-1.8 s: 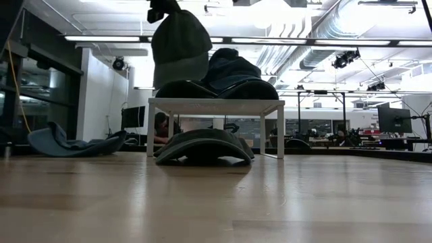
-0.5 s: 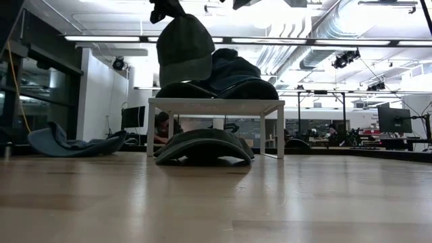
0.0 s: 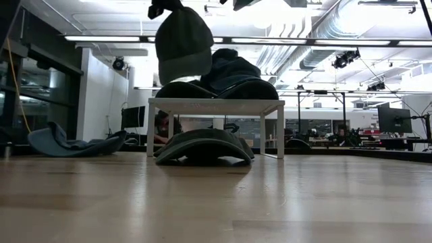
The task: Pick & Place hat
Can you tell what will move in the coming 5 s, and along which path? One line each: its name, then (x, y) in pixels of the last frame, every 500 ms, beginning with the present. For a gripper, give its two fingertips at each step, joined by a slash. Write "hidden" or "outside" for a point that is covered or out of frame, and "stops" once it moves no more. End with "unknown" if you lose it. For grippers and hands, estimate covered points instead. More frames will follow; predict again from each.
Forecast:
dark grey-green baseball cap: (184, 45) (178, 47) (182, 52) (178, 38) (180, 51) (184, 60) (185, 65) (186, 65) (187, 65) (187, 65) (184, 68)
robot's left gripper: (181, 12)/(182, 9) (178, 15)/(179, 12) (182, 21)/(183, 19) (176, 7)/(177, 4) (180, 19)/(181, 16) (187, 36)/(187, 34) (193, 50)/(194, 48) (196, 47)/(197, 45) (200, 47)/(202, 43) (203, 45)/(205, 42) (205, 45)/(207, 41)
robot's right gripper: (223, 4)/(234, 11) (223, 4)/(234, 11) (223, 4)/(234, 11) (223, 6)/(235, 12) (223, 6)/(235, 12) (224, 6)/(236, 12) (226, 13)/(238, 18) (227, 17)/(239, 22) (225, 16)/(238, 21) stops

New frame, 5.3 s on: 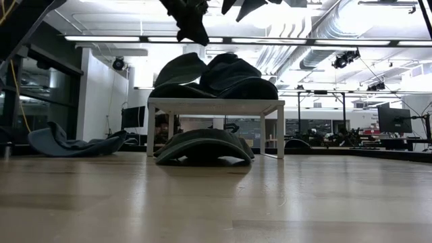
robot's left gripper: (206, 44)/(208, 41) (212, 38)/(215, 34) (182, 31)/(184, 29) (170, 64)/(172, 61) (160, 67)/(162, 63) (160, 80)/(162, 75) (162, 81)/(164, 76) (165, 79)/(165, 75) (166, 79)/(165, 76) (169, 76)/(169, 76) (179, 49)/(179, 49)
robot's right gripper: (224, 15)/(236, 21) (224, 15)/(236, 21) (224, 14)/(236, 21) (225, 15)/(237, 22) (225, 15)/(237, 22) (225, 15)/(237, 22) (225, 15)/(237, 22) (225, 15)/(236, 22) (225, 15)/(236, 22) (225, 15)/(236, 22) (215, 6)/(226, 14)

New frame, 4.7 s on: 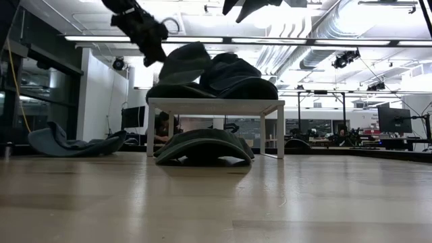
dark grey-green baseball cap: (184, 64) (188, 67) (191, 70) (192, 72) (192, 72) (192, 72) (192, 72) (192, 72) (192, 76) (191, 80) (191, 81)
robot's left gripper: (170, 62)/(170, 62) (183, 51)/(183, 51) (183, 54)/(183, 54) (183, 56)/(183, 56) (183, 56)/(183, 56) (183, 56)/(183, 56) (183, 56)/(183, 56) (183, 56)/(183, 56) (183, 56)/(183, 56) (183, 45)/(185, 41) (176, 31)/(179, 25)
robot's right gripper: (225, 15)/(237, 22) outside/(213, 0) (199, 20)/(208, 27) (192, 17)/(202, 25) (187, 14)/(187, 14) (177, 35)/(177, 35) (173, 38)/(173, 38) (183, 51)/(183, 51) (191, 76)/(191, 76) (191, 91)/(191, 91) (193, 72)/(193, 72)

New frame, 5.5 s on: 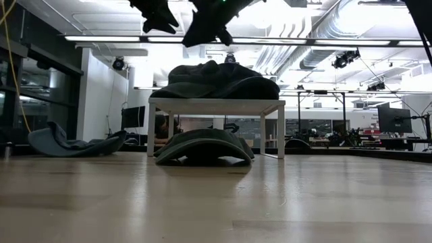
olive green baseball cap: (204, 146) (204, 146) (204, 146) (204, 146) (204, 146) (203, 146) (196, 139) (176, 104) (170, 51) (172, 13) (175, 6)
robot's left gripper: (175, 32)/(178, 26) (174, 33)/(177, 26) (174, 33)/(177, 26) (174, 33)/(177, 26) (174, 33)/(177, 26) (174, 33)/(177, 26) (174, 33)/(177, 26) (175, 30)/(178, 22) (172, 11)/outside outside outside
robot's right gripper: (183, 43)/(185, 44) (183, 48)/(187, 55) (207, 96)/(206, 95) (226, 128)/(223, 118) (228, 146)/(227, 132) (225, 153)/(227, 141) (226, 144)/(227, 140) (229, 84)/(229, 84) (238, 11)/(238, 11) outside outside

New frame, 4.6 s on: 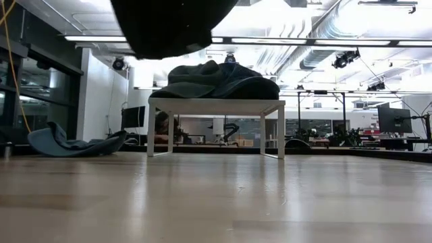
robot's left gripper: outside outside outside outside outside outside outside (169, 1)/outside outside outside outside

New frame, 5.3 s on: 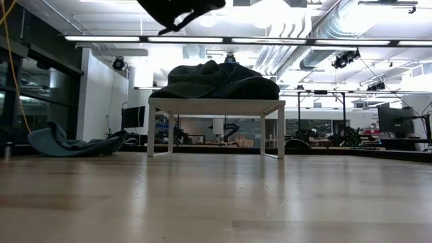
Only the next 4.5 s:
olive green baseball cap: (178, 2) (158, 2) (167, 3) (172, 3) (164, 18) (161, 21) (163, 8) (176, 6) (181, 18) (194, 15)

